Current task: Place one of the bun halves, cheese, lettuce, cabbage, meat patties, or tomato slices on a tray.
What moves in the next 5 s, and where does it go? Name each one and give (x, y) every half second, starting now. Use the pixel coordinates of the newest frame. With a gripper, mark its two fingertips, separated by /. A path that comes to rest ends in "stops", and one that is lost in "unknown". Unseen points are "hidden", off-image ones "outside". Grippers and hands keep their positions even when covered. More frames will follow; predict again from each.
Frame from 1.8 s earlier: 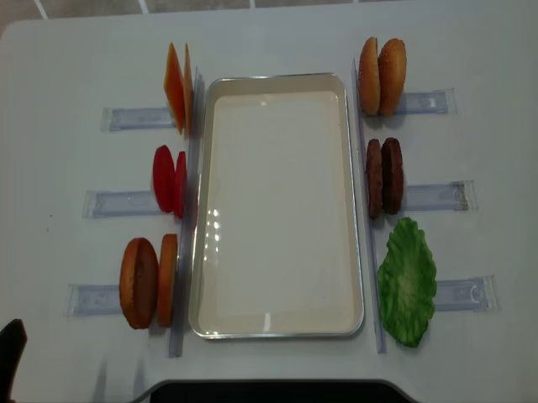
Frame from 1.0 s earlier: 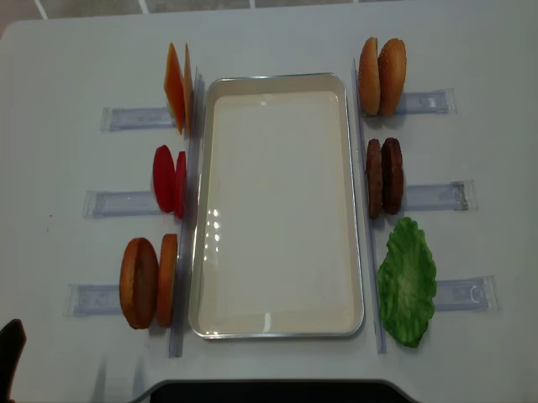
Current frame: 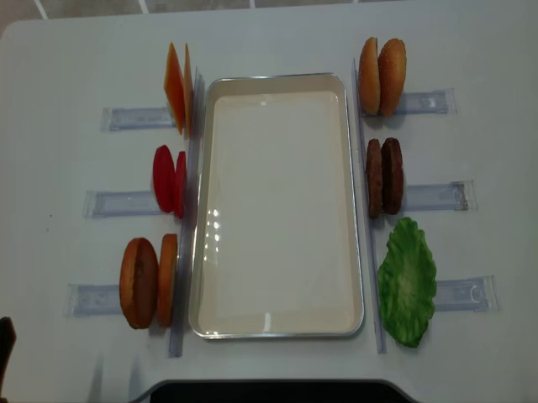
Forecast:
black robot gripper: (7, 317)/(0, 317) outside outside (57, 231)/(12, 239) (114, 234)/(69, 238) (179, 257)/(136, 255) (184, 262)/(142, 260) (190, 272)/(150, 269) (187, 278)/(153, 275) (179, 281)/(154, 278) (171, 277)/(153, 273)

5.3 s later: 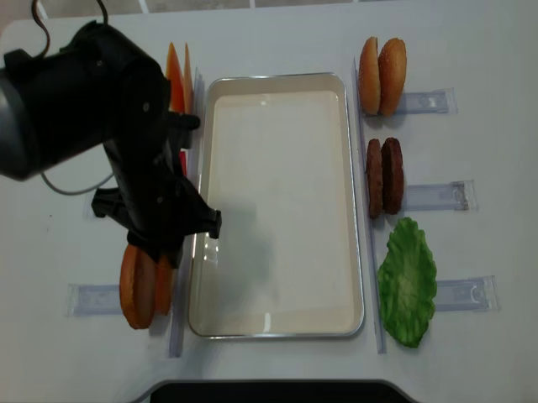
flat bun half: (165, 269) (191, 217) (210, 214) (235, 209) (260, 204) (273, 213) (282, 226) (276, 236) (274, 239) (270, 245) (270, 245)
black robot gripper: (175, 267)/(156, 262) (194, 213)/(178, 209) (210, 212)/(195, 209) (232, 208)/(220, 211) (254, 203)/(245, 213) (267, 211)/(258, 222) (277, 222)/(267, 233) (283, 231)/(256, 252) (275, 232)/(245, 254) (268, 214)/(237, 236) (202, 211)/(159, 205)

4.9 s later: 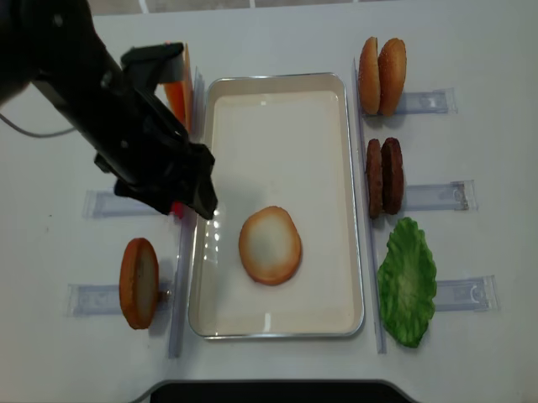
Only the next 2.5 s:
black robot gripper: (209, 217)/(166, 212) (165, 178)/(118, 167) (30, 165)/(0, 165) (15, 215)/(0, 218) (9, 290)/(0, 292) (11, 325)/(0, 325)

